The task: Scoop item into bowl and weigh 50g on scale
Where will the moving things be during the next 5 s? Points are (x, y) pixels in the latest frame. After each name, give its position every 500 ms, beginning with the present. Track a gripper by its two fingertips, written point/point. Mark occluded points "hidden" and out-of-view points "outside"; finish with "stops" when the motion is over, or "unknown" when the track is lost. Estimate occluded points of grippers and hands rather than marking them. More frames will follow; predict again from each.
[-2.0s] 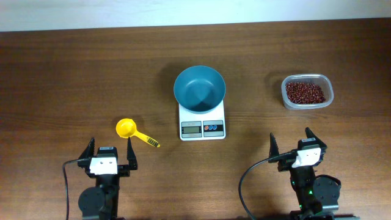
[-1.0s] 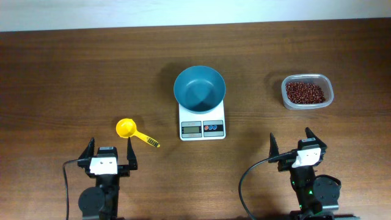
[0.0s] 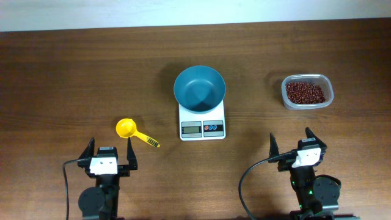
robot's left gripper: (96, 140)/(129, 140) (91, 136)/(126, 135) (76, 132)/(115, 129) (85, 125)/(122, 123) (110, 126)/(141, 126) (107, 138)/(135, 126) (116, 138)/(133, 129) (121, 135)/(130, 130) (124, 132)/(124, 132) (115, 113)/(115, 113) (120, 126)/(120, 126)

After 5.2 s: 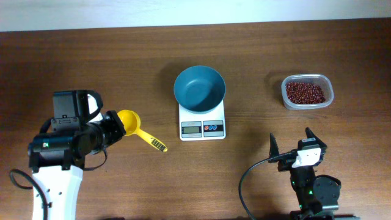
yellow measuring scoop: (137, 129) (140, 127) (141, 128) (142, 128) (144, 128) (144, 127) (143, 124) (143, 126) (142, 127) (143, 126) (155, 124)
robot's left gripper: (123, 126)/(123, 126) (127, 130)/(127, 130) (128, 130)/(128, 130) (130, 130)/(130, 130) (133, 130)/(133, 130) (133, 130)/(133, 130) (133, 130)/(133, 130) (130, 127)/(130, 127) (130, 126)/(130, 126) (130, 125)/(130, 125) (138, 122)/(138, 122)
robot's right gripper: (272, 134)/(305, 129) (272, 134)/(305, 129) (272, 134)/(305, 129) (272, 134)/(305, 129) (272, 134)/(305, 129) (272, 134)/(305, 129) (255, 142)/(275, 134) (241, 166)/(245, 158) (240, 177)/(241, 167) (247, 167)/(260, 166) (250, 161)/(265, 153)

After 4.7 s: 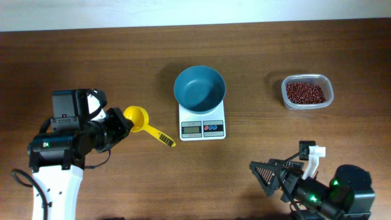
yellow measuring scoop: (144, 125) (163, 124) (180, 123) (184, 122) (191, 126) stops
robot's left gripper: (133, 123)/(133, 123) (149, 119)/(149, 119) (167, 125)/(167, 125) (169, 124)/(169, 124) (176, 128)/(176, 128) (176, 127)/(176, 127) (175, 128)/(175, 128) (175, 129)/(175, 129) stops
robot's right gripper: (251, 164)/(268, 161) (246, 155)/(260, 149) (230, 152)/(242, 143) (206, 141)/(215, 135) (205, 135)/(210, 131) (204, 140)/(207, 137) stops

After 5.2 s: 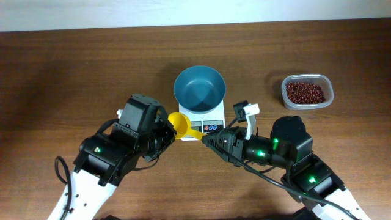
yellow measuring scoop: (188, 130) (191, 130) (194, 130) (212, 132) (238, 143) (274, 143) (295, 137) (305, 138) (315, 139) (326, 139) (333, 138)
robot's left gripper: (174, 132)/(174, 132) (174, 132)/(174, 132) (174, 132)/(174, 132) (167, 125)/(186, 110) (142, 144)/(171, 132) (168, 138)/(176, 136) (201, 139)/(201, 139) (215, 137)/(215, 137) (217, 135)/(217, 135) (213, 136)/(213, 136) (214, 134)/(214, 134)
robot's right gripper: (203, 139)/(207, 136) (206, 136)/(206, 136) (208, 137)/(209, 137) (217, 131)/(218, 131) (248, 150)/(249, 150) (286, 162)/(286, 162) (309, 154)/(309, 154) (313, 153)/(314, 153) (324, 159)/(324, 159) (330, 158)/(330, 158) (337, 155)/(338, 155)

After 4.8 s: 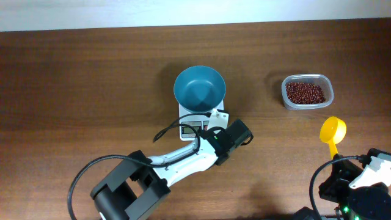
yellow measuring scoop: (333, 139) (334, 136) (336, 136) (336, 136) (336, 136) (336, 136) (338, 136) (339, 135) (340, 135) (322, 138) (316, 142)
robot's left gripper: (214, 137)/(214, 137) (214, 131)/(214, 131) (212, 129)/(212, 129) (212, 128)/(212, 128) (212, 129)/(212, 129) (210, 127)/(210, 127) (204, 132)/(204, 132) (190, 139)/(190, 139) (176, 142)/(176, 142) (173, 153)/(173, 153) (171, 152)/(175, 154)
robot's right gripper: (337, 157)/(338, 157) (338, 154)/(338, 155) (339, 154)/(340, 154) (339, 154)/(340, 154) (339, 154)/(340, 154) (339, 154)/(340, 154) (342, 154)/(342, 154) (343, 154)/(343, 154) (343, 153)/(343, 153) (325, 156)/(326, 156) (323, 160)/(323, 160)

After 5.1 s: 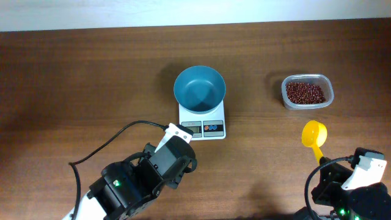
yellow measuring scoop: (316, 142) (316, 142) (316, 142) (316, 142) (316, 142) (316, 142) (316, 119) (296, 96) (290, 91) (285, 91) (280, 91)
robot's left gripper: (171, 152)/(175, 154) (171, 152)/(175, 154) (170, 151)/(176, 155) (158, 145)/(189, 162) (155, 141)/(187, 157) (147, 123)/(182, 135) (138, 100)/(172, 111) (114, 87)/(148, 96) (113, 88)/(147, 97) (141, 103)/(165, 127) (146, 100)/(166, 130)
robot's right gripper: (323, 160)/(323, 160) (323, 160)/(323, 160) (323, 160)/(323, 160) (323, 160)/(323, 160) (323, 160)/(323, 160) (321, 157)/(321, 157) (324, 138)/(324, 139) (291, 102)/(291, 102) (292, 99)/(293, 99) (285, 101)/(285, 101) (285, 98)/(285, 98)

